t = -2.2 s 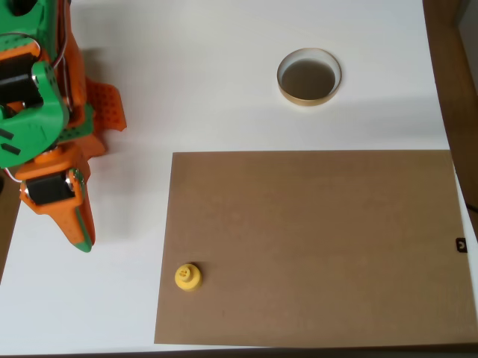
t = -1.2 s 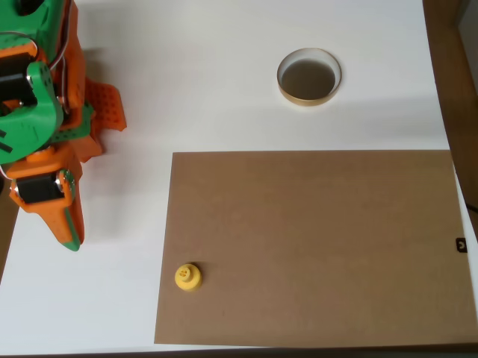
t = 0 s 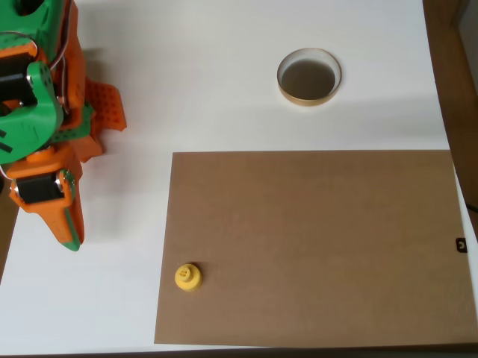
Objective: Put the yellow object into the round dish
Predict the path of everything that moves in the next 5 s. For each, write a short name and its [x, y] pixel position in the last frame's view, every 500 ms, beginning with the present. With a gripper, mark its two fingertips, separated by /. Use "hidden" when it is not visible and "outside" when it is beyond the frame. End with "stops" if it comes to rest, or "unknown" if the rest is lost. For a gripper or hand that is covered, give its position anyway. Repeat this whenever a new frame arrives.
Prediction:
gripper: [79, 248]/[79, 248] [79, 248]/[79, 248] [79, 248]/[79, 248] [79, 248]/[79, 248] [79, 248]/[79, 248] [70, 255]/[69, 259] [101, 245]/[103, 259] [120, 241]/[132, 264] [148, 250]/[175, 289] [167, 253]/[201, 295] [172, 253]/[204, 291]

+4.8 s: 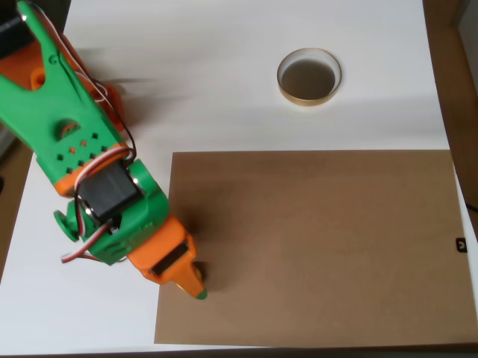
yellow cylindrical peg: [188, 277] [188, 277] hidden hidden [190, 256] [208, 197] [223, 134] [238, 82] [266, 62] [296, 63] [305, 66]
gripper: [167, 252]/[199, 291] [177, 257]/[204, 289] [177, 264]/[195, 286] [179, 267]/[189, 279] [179, 261]/[189, 273] [205, 197]/[219, 203] [224, 136]/[239, 134] [229, 90]/[243, 85] [258, 74]/[271, 68] [288, 73]/[301, 67] [298, 75]/[311, 70]

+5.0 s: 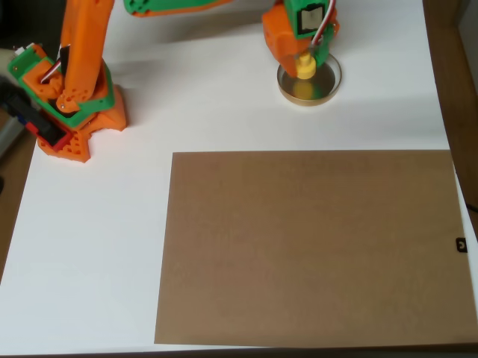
yellow cylindrical peg: [305, 66] [303, 74] stops
gripper: [298, 75]/[311, 70] [296, 77]/[321, 66] [285, 68]/[326, 44] [230, 94]/[275, 66] [175, 183]/[223, 178] [118, 231]/[138, 247] [115, 240]/[117, 259] [120, 241]/[119, 261] [115, 249]/[113, 266] [98, 252]/[98, 252] [98, 252]/[98, 252]

